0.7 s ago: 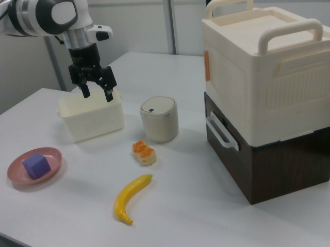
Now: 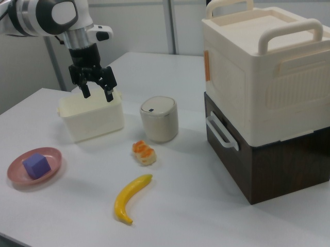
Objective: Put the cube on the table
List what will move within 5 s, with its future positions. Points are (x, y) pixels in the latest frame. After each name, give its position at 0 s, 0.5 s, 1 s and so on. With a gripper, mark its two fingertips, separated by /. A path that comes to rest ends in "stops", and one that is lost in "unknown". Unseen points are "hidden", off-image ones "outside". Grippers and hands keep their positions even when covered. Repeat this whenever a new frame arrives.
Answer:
purple cube: (37, 166) (37, 166) (37, 166) (37, 166) (37, 166) (37, 166) (38, 165) (43, 161) (53, 154) (65, 149) (93, 158)
gripper: (110, 101)/(89, 97) (103, 100)/(82, 97) (80, 101)/(58, 100) (59, 117)/(35, 118) (53, 139)/(28, 142) (47, 153)/(22, 161) (50, 159)/(26, 170) (47, 160)/(33, 167) (48, 148)/(34, 155) (73, 146)/(59, 151) (110, 144)/(93, 148)

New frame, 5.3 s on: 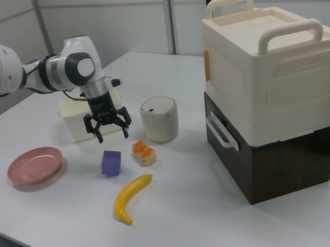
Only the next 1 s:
gripper: (127, 137)/(103, 142) (135, 118)/(114, 118) (128, 111)/(107, 106)

